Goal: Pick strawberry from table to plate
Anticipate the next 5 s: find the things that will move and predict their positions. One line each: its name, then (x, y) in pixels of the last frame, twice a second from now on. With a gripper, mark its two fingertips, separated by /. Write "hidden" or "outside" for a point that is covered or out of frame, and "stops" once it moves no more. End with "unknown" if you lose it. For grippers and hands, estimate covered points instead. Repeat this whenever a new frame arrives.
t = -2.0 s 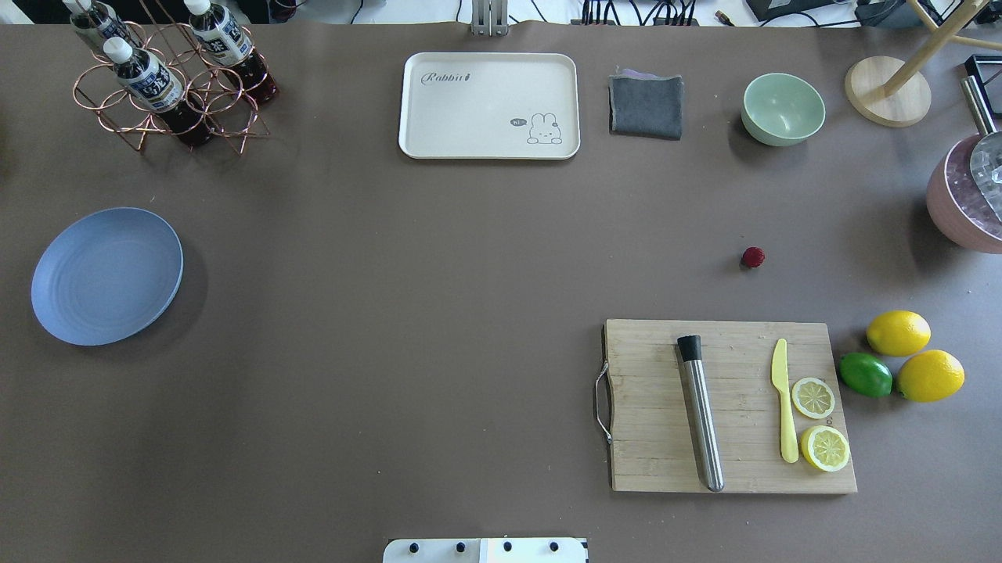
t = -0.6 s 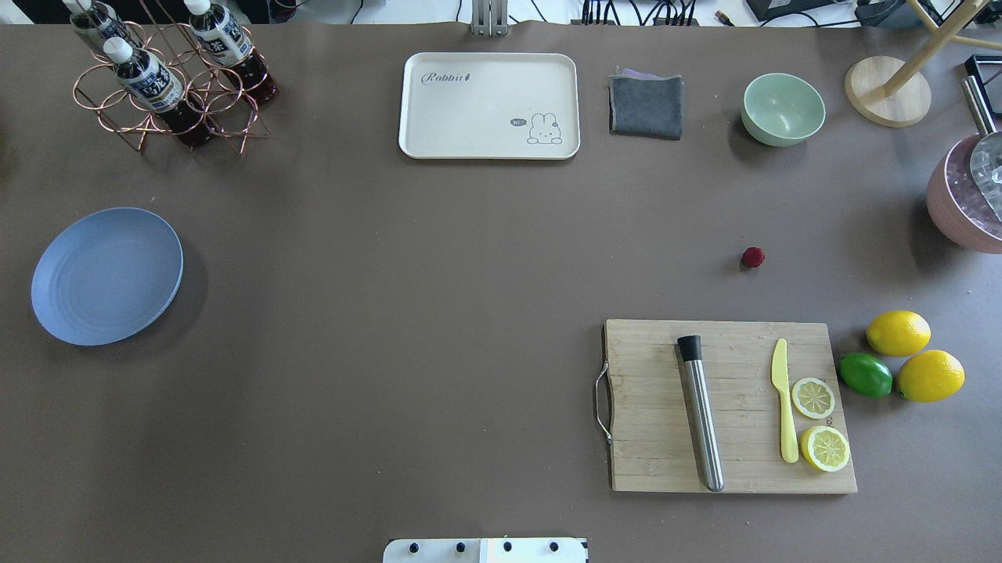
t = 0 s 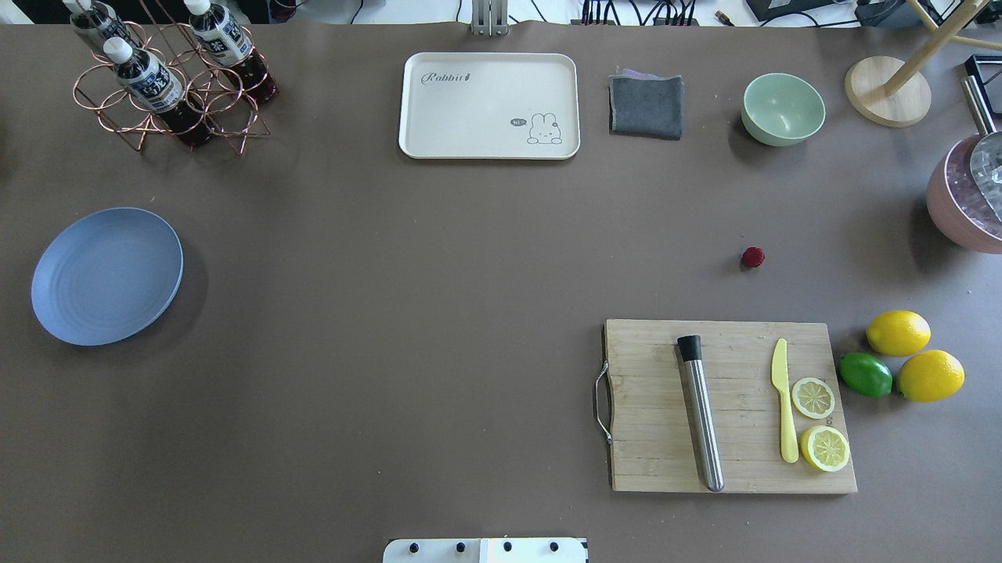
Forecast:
blue plate: (106, 275) (106, 275) (106, 275) (106, 275) (106, 275) (106, 282) (157, 238) (262, 220) (382, 216) (455, 244) (472, 250)
robot's left gripper: outside outside outside (1, 223)/(43, 241) (27, 244)/(64, 260) (53, 258)/(59, 261) (89, 228)/(90, 228) (192, 201)/(194, 201) (309, 213)/(311, 213) (385, 241)/(387, 241) (402, 245)/(404, 245)
robot's right gripper: outside outside outside outside outside outside outside outside outside outside (963, 182)/outside

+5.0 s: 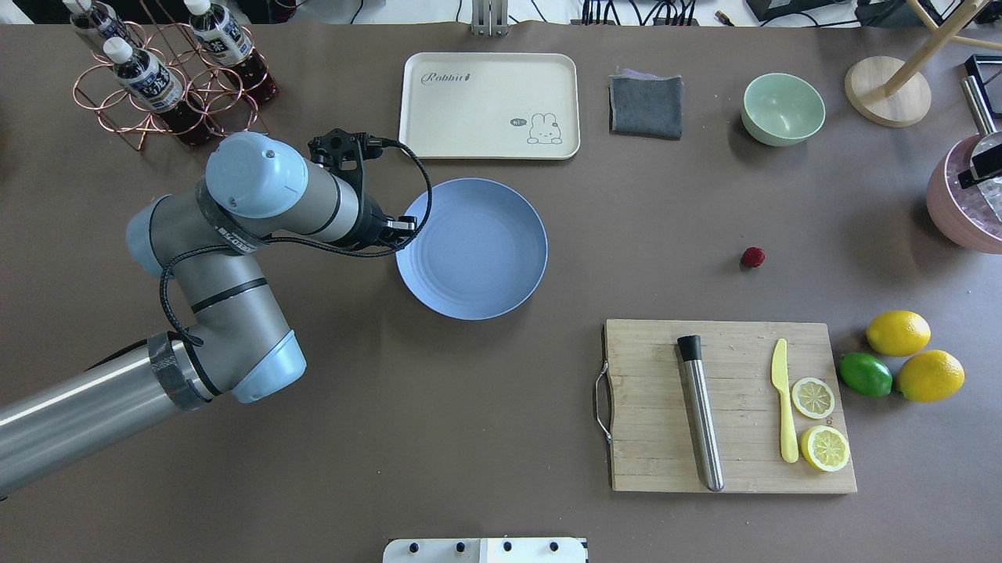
red strawberry: (753, 258) (753, 258) (753, 258) (753, 258) (753, 258) (753, 258) (753, 258) (753, 258) (726, 247) (682, 230) (620, 222)
robot's left gripper: (401, 244)/(403, 244) (399, 251)/(415, 250) (343, 232)/(395, 232) (169, 176)/(221, 186) outside/(4, 156) outside outside outside outside outside outside
robot's right gripper: (965, 182)/outside (936, 176)/(993, 170) (869, 172)/(928, 170) (808, 176)/(867, 174) (770, 191)/(828, 188) (733, 222)/(785, 221) (720, 239)/(767, 239) (732, 254)/(771, 254) (735, 258)/(757, 258) (694, 235)/(712, 237) (595, 222)/(615, 228)

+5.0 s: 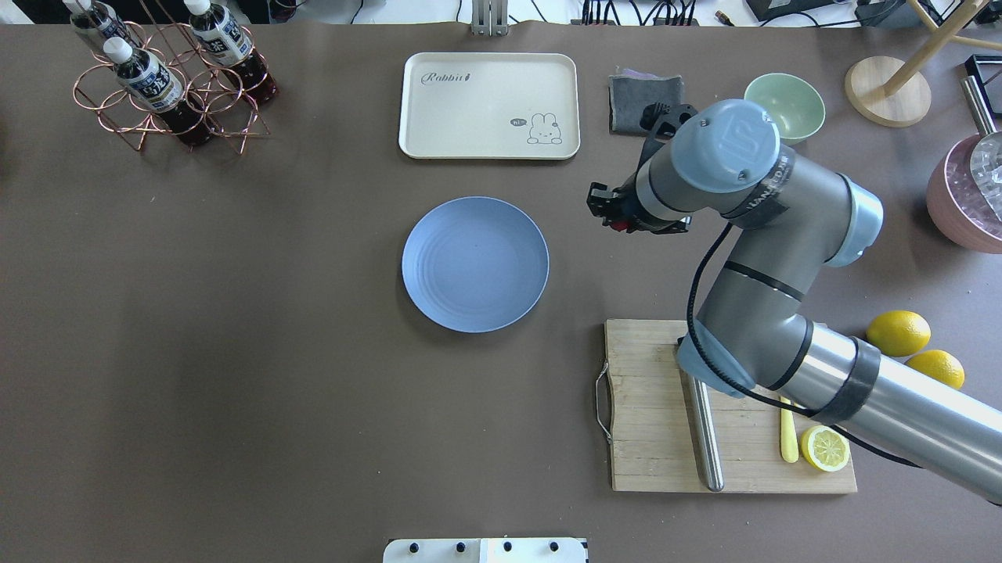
red strawberry: (620, 222) hidden hidden hidden hidden hidden (476, 271) stops
robot's right gripper: (603, 220)/(623, 226) (510, 242)/(529, 252) (469, 261)/(487, 272) (470, 270)/(487, 280) (471, 268)/(489, 278) (456, 251)/(504, 274) (492, 217)/(546, 238) (628, 175)/(687, 188) (830, 163)/(893, 159) outside outside

